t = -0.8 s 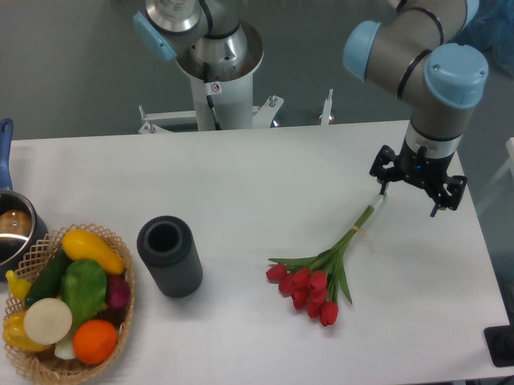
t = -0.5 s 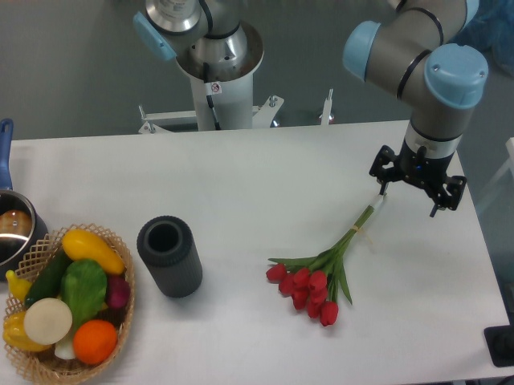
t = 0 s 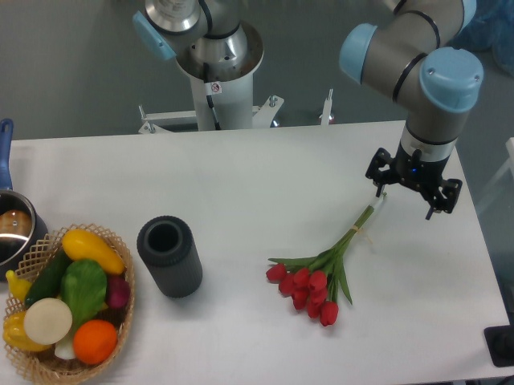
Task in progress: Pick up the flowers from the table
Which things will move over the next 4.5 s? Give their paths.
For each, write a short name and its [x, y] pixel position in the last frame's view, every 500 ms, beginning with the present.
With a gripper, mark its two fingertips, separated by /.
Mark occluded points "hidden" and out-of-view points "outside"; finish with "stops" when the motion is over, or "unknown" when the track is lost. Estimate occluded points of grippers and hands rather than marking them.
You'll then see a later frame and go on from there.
bouquet of red tulips: [325, 265] [325, 265] [325, 265] [325, 265] [325, 265] [325, 265] [320, 260] [335, 250] [353, 239] [378, 230]
gripper: [427, 214]/[381, 194] [404, 222]/[362, 202] [375, 230]/[336, 208] [360, 240]/[324, 217] [345, 258]/[311, 233] [347, 278]/[310, 256] [318, 270]/[305, 261] [327, 261]/[326, 261] [354, 246]/[353, 245] [381, 239]/[380, 239]

